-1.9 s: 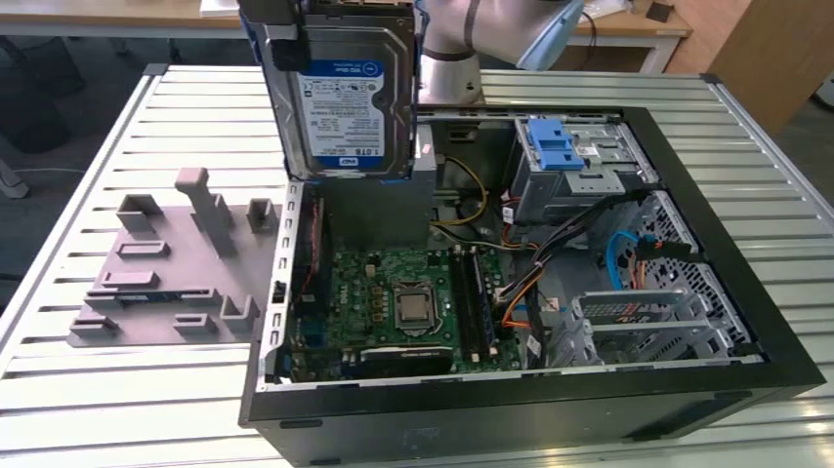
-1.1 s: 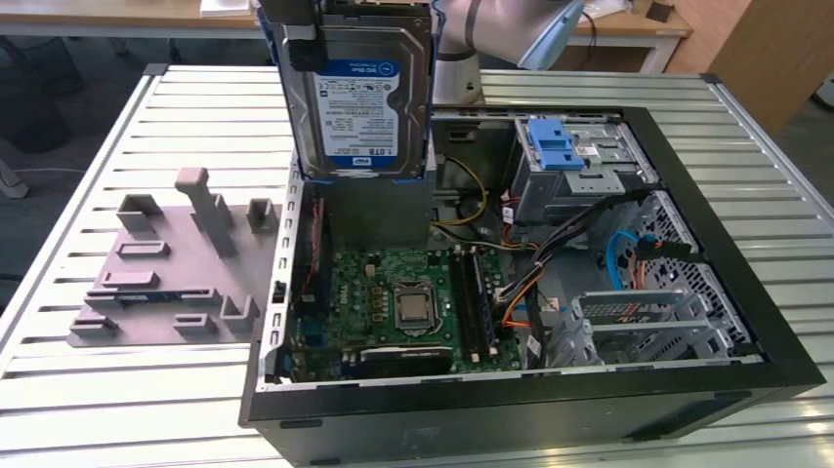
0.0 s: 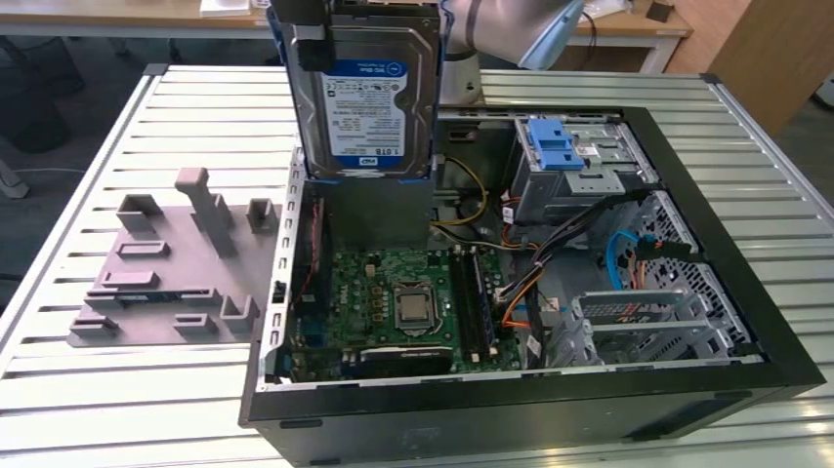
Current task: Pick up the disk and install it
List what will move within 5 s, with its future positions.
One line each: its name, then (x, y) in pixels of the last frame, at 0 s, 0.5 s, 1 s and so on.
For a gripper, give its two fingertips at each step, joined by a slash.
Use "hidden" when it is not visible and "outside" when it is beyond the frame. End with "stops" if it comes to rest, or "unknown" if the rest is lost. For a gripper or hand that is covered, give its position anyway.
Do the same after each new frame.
hard disk in blue caddy: (365, 91) (370, 91) (377, 91) (386, 91) (396, 92) (406, 94) (415, 96) (425, 97) (433, 98) (440, 99) (448, 100)
gripper: (326, 53)/(322, 73) (330, 53)/(327, 73) (338, 53)/(335, 73) (347, 53)/(345, 73) (359, 53)/(357, 73) (366, 53)/(365, 73) (386, 56)/(386, 77) (386, 58)/(386, 79) (389, 59)/(389, 79) (402, 59)/(403, 79) (411, 59)/(412, 80)

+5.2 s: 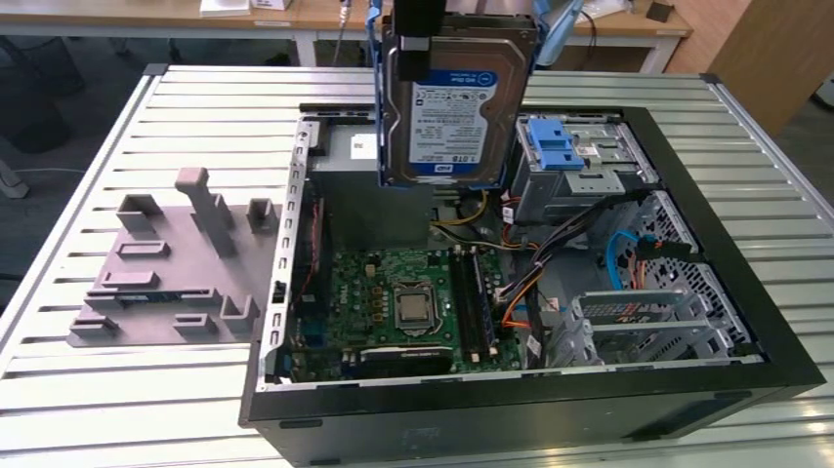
hard disk in blue caddy: (451, 100) (455, 104) (461, 107) (472, 109) (482, 111) (491, 114) (497, 119) (504, 120) (513, 120) (519, 122) (520, 126)
gripper: (412, 61)/(413, 82) (414, 67)/(415, 88) (420, 68)/(422, 89) (438, 68)/(441, 89) (449, 69)/(452, 90) (452, 74)/(455, 96) (455, 78)/(459, 100) (465, 79)/(469, 101) (478, 80)/(483, 102) stops

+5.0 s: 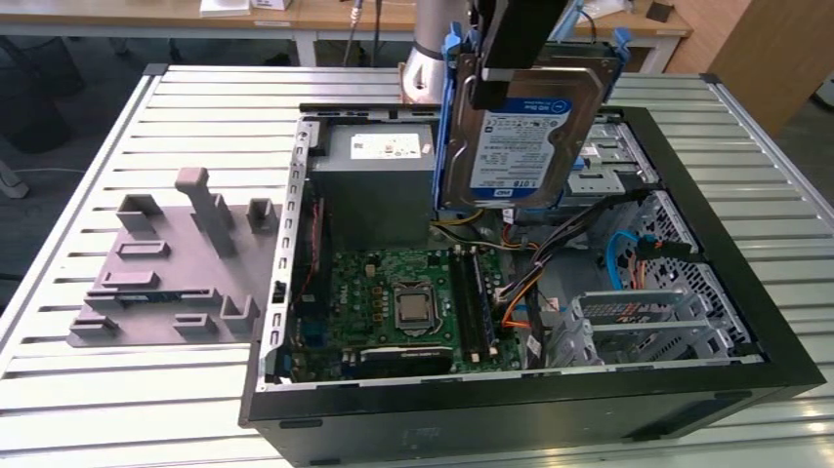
hard disk in blue caddy: (520, 126) (522, 133) (524, 140) (528, 146) (532, 151) (537, 160) (541, 171) (549, 176) (558, 179) (561, 188) (565, 195)
gripper: (480, 85)/(485, 108) (482, 92)/(487, 116) (484, 99)/(490, 124) (487, 105)/(492, 130) (491, 109)/(497, 134) (495, 118)/(501, 143) (499, 128)/(506, 155) (506, 133)/(513, 160) (516, 136)/(524, 163) (519, 145)/(527, 172) (523, 151)/(531, 179)

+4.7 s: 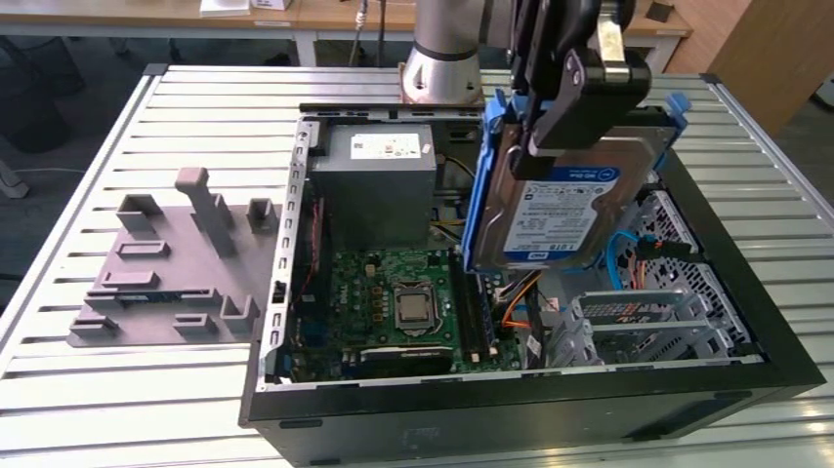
hard disk in blue caddy: (563, 191) (567, 197) (572, 202) (577, 207) (581, 213) (587, 216) (592, 220) (598, 225) (609, 229) (620, 231) (630, 231)
gripper: (520, 147)/(528, 175) (525, 153)/(534, 181) (530, 158)/(538, 186) (535, 163)/(544, 192) (539, 169)/(549, 198) (546, 173)/(556, 203) (551, 177)/(561, 207) (556, 183)/(566, 214) (566, 186)/(577, 217) (579, 188)/(592, 218) (591, 188)/(604, 218)

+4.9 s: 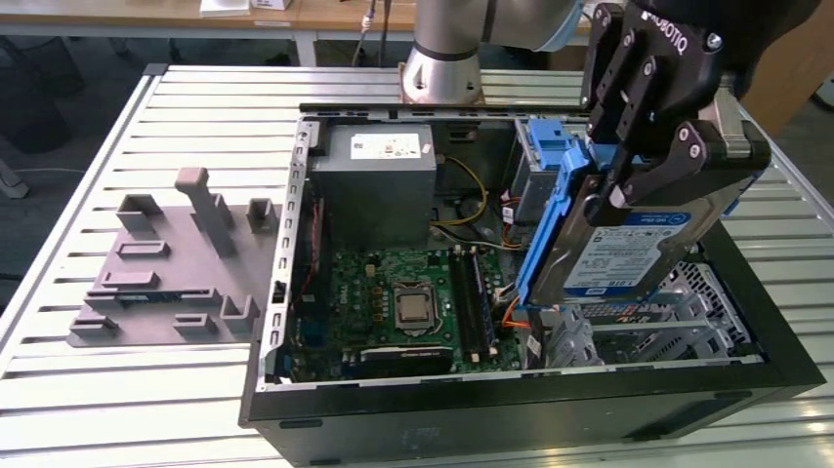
hard disk in blue caddy: (628, 231) (636, 232) (645, 233) (653, 233) (661, 234) (669, 234) (675, 235) (680, 236) (683, 237) (687, 239) (690, 240)
gripper: (589, 188)/(601, 218) (600, 188)/(614, 218) (611, 188)/(625, 218) (619, 189)/(634, 219) (629, 191)/(644, 221) (640, 192)/(656, 222) (646, 194)/(662, 224) (656, 195)/(672, 224) (663, 196)/(679, 225) stops

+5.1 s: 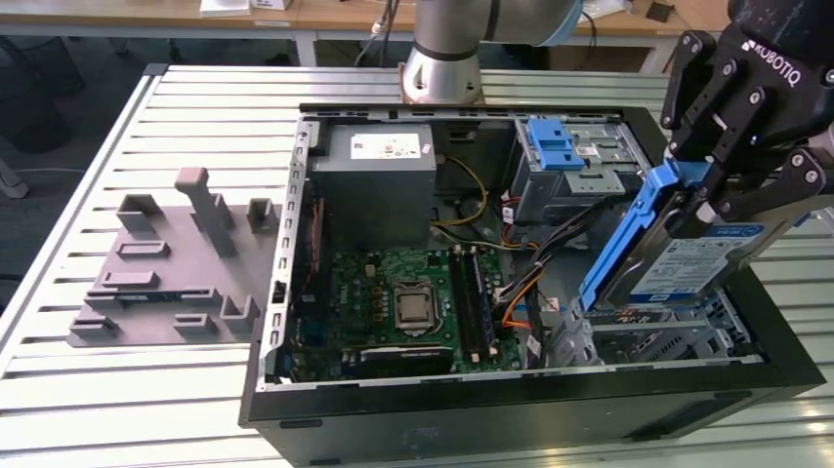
hard disk in blue caddy: (691, 241) (690, 245) (690, 250) (689, 254) (687, 256) (685, 258) (683, 259) (680, 261) (678, 264) stops
gripper: (666, 200)/(683, 230) (667, 203)/(684, 232) (667, 210)/(684, 240) (665, 215)/(681, 244) (663, 217)/(679, 247) (662, 218)/(678, 248) (660, 221)/(676, 250) (658, 224)/(673, 253) (656, 226)/(671, 256) stops

